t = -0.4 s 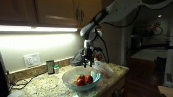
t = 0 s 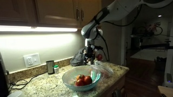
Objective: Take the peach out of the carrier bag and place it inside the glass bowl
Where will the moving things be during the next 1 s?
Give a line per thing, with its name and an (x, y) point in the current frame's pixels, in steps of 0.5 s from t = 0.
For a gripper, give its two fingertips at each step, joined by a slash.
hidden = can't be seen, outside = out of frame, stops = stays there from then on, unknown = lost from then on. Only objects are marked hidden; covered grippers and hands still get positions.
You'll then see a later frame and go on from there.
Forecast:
gripper: (92, 65)/(86, 65) (94, 61)/(88, 62) (97, 59)/(91, 60)

